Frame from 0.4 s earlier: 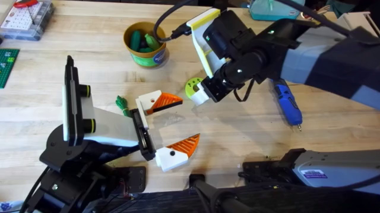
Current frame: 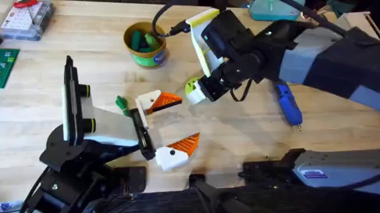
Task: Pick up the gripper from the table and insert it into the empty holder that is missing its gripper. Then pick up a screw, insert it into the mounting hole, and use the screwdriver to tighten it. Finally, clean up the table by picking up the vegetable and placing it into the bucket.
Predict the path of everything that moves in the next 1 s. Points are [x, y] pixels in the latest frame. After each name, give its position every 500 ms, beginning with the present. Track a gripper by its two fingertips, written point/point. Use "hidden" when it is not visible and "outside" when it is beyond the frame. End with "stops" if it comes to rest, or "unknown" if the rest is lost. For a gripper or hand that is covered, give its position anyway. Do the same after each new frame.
right gripper: [194, 98]/[210, 79] [192, 98]/[205, 83] [195, 95]/[201, 88]

